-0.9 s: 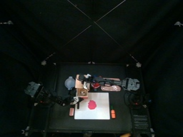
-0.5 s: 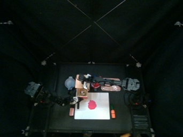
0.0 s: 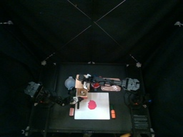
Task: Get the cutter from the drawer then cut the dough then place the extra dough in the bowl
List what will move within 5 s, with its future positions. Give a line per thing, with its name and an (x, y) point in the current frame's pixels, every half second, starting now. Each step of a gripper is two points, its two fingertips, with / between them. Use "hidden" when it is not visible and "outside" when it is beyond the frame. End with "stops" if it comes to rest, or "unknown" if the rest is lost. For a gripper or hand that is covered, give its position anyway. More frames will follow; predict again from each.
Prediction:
left gripper: (82, 98)/(83, 100) (81, 100)/(82, 103) (80, 102)/(81, 107) (78, 99)/(77, 104) (74, 95)/(72, 100) (73, 94)/(70, 99) (72, 97)/(70, 102) (71, 99)/(70, 104) stops
right gripper: (89, 90)/(87, 90) (88, 90)/(87, 90) (88, 90)/(86, 90) (86, 90)/(85, 91) (84, 90)/(83, 93) (83, 90)/(83, 94) (83, 91)/(82, 95) (83, 92)/(82, 95) (83, 92)/(83, 94) stops

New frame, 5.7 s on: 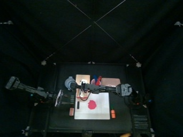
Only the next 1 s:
round metal dough cutter: (83, 92) (94, 97) (101, 100)
right gripper: (83, 91)/(83, 92) (94, 96)/(94, 97) (101, 99)/(100, 100)

